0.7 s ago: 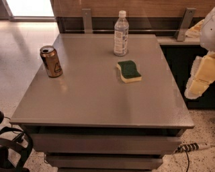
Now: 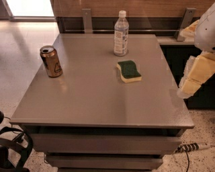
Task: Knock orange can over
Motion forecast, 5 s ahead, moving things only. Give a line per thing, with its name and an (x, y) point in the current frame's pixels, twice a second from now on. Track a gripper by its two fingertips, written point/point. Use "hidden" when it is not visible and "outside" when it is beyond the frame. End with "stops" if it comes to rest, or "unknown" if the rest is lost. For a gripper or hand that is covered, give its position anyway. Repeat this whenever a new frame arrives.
robot gripper: (180, 95)/(181, 34) (157, 97)/(165, 40) (138, 97)/(149, 42) (122, 94)/(134, 41) (105, 92)/(119, 41) (93, 80)/(109, 38) (80, 75)/(98, 41) (67, 76)/(87, 44) (57, 75)/(76, 43) (49, 75)/(67, 42) (45, 72)/(60, 45)

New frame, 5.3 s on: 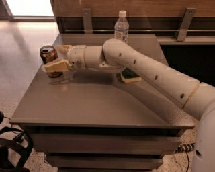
orange soda can: (51, 62) (50, 62) (48, 63) (52, 62) (61, 58) (69, 56) (71, 59) (68, 63) (58, 68) (54, 71) (53, 71)
robot gripper: (43, 69)/(57, 47) (43, 64)/(51, 51) (41, 65)/(49, 51) (44, 64)/(52, 50) (54, 60)/(60, 46) (62, 59)/(67, 45) (64, 63)/(68, 49) (62, 68)/(66, 55) (51, 75)/(56, 61) (47, 79)/(52, 64) (46, 79)/(51, 65)

